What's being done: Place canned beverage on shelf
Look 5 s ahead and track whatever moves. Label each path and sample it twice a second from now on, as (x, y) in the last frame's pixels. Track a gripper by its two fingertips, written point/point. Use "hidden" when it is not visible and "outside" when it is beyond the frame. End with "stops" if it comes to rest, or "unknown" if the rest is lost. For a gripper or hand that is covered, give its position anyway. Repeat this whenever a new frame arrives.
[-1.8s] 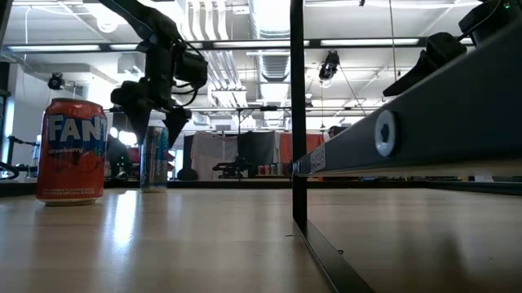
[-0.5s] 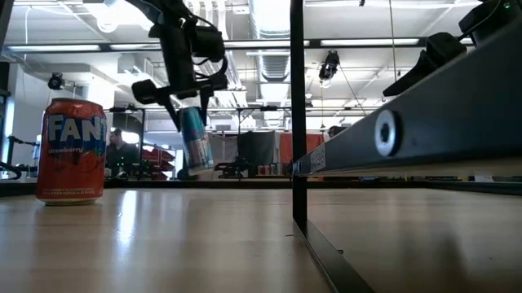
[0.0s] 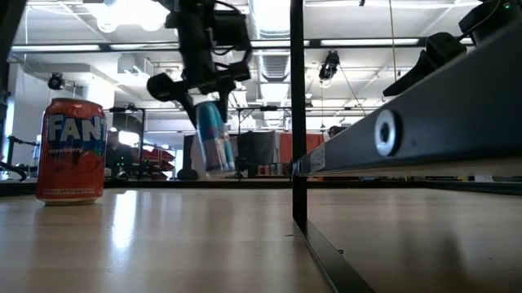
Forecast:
slim blue can: (214, 139) (260, 140) (280, 142) (294, 144) (308, 146) (311, 147) stops
robot's left gripper: (201, 130)/(224, 125) (247, 120)/(272, 117) (271, 116)/(302, 107) (280, 114)/(316, 104) (284, 125)/(319, 118) (286, 128)/(330, 117) (279, 91)/(327, 72) (158, 68)/(203, 66) (49, 87)/(112, 93) (39, 111)/(105, 120) (46, 136)/(104, 142)

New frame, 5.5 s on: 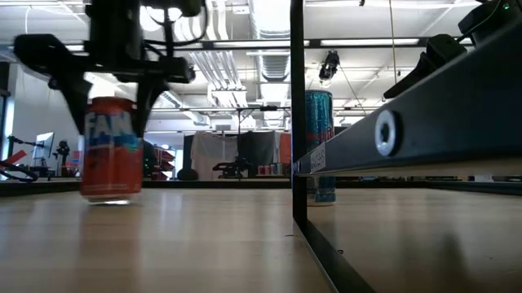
red Fanta can: (112, 150) (181, 142) (234, 135) (248, 149) (264, 151) stops
robot's left gripper: (93, 135)/(139, 136) (165, 129)/(206, 129) (212, 123)/(252, 118) (227, 131)/(269, 131) (239, 125)/(286, 122) (221, 87)/(283, 75) (166, 74)/(224, 65) (14, 61)/(97, 68) outside/(28, 35) outside outside

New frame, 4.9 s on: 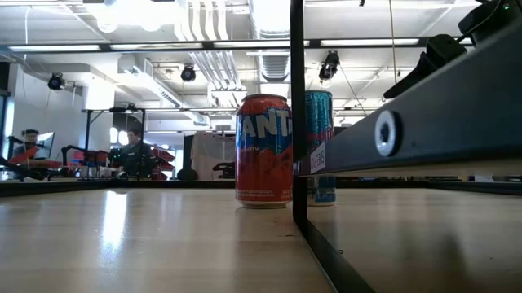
slim silver can: hidden hidden hidden hidden hidden hidden hidden (29, 118) (122, 130) (179, 137) (210, 142)
robot's left gripper: outside outside outside outside outside outside outside outside/(67, 56) (111, 78)/(149, 80) (173, 94)/(203, 91) (207, 102)/(232, 99)

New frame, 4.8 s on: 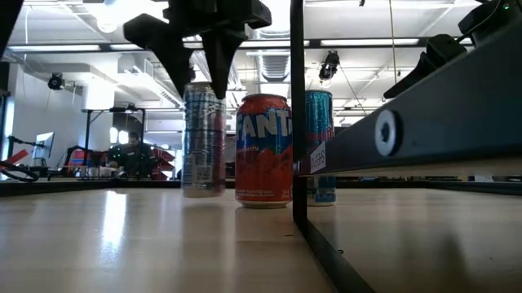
slim silver can: (204, 140) (220, 146) (233, 151) (233, 151) (236, 147) (241, 142) (246, 136) (264, 128) hidden hidden hidden
robot's left gripper: (193, 99)/(219, 96) (220, 104)/(241, 100) (220, 106)/(245, 100) (213, 107)/(250, 100) (209, 116)/(264, 107) (210, 137)/(253, 134) (233, 128)/(261, 124) (264, 112)/(286, 104) (262, 128)/(279, 120) (265, 129)/(281, 121) (263, 142)/(285, 134)

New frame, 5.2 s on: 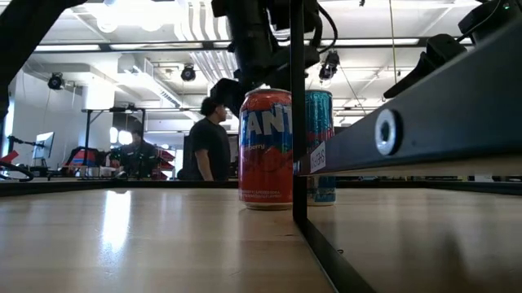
robot's left gripper: (260, 139)/(289, 129) (251, 89)/(292, 69) (216, 56)/(266, 43) (175, 41)/(234, 34) outside outside outside outside outside outside outside

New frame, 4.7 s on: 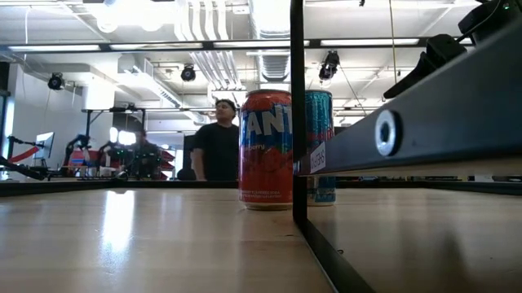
red Fanta can: hidden hidden (2, 116) (73, 117) (168, 117) (208, 124) (215, 139) (214, 147) (211, 152) (214, 152) (216, 152)
robot's left gripper: outside outside outside (48, 76)/(134, 76) (150, 91)/(201, 88) (193, 102)/(233, 96) (200, 119)/(238, 113) (197, 133)/(235, 126) (191, 133)/(240, 124) (198, 109)/(253, 93) (175, 59)/(227, 49)

